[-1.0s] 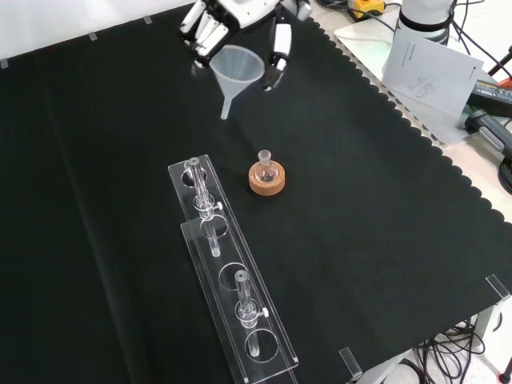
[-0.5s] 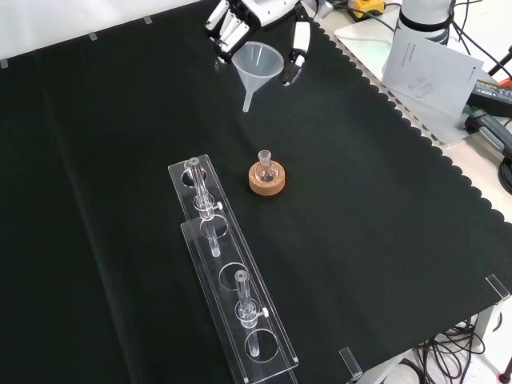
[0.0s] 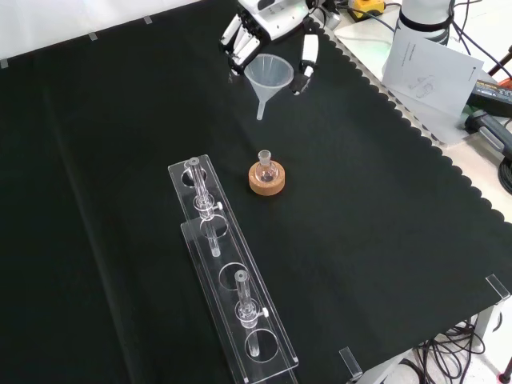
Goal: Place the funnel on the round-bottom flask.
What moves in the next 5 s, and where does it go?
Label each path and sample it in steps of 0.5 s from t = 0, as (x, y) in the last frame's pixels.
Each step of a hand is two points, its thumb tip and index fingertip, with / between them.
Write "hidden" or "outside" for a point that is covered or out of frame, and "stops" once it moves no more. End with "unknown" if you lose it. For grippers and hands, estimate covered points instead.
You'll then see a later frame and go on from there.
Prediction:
translucent plastic funnel: (268, 79) (267, 94) (266, 109) (265, 114) (264, 120) (264, 123) (263, 125) (264, 128) (268, 133) stops
white and black robot hand: (295, 92)/(234, 78) (294, 106)/(234, 96) (294, 120)/(235, 114) (292, 125)/(235, 120) (291, 131)/(234, 125) (290, 133)/(233, 128) (289, 135)/(232, 130) (290, 138)/(234, 133) (296, 143)/(239, 140) (295, 145)/(238, 141) (295, 147)/(237, 144)

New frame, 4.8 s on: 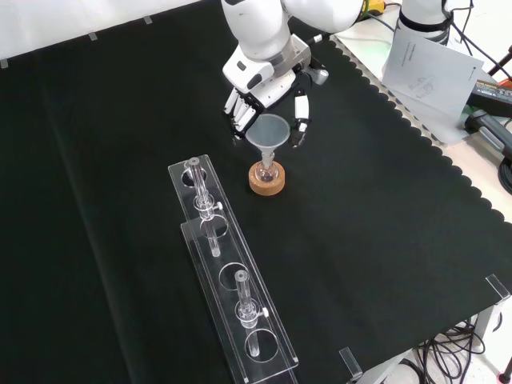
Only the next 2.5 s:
white and black robot hand: (294, 146)/(237, 142) (295, 148)/(238, 146) (296, 149)/(238, 147) (300, 147)/(235, 147) (307, 142)/(235, 141) (313, 137)/(236, 135)

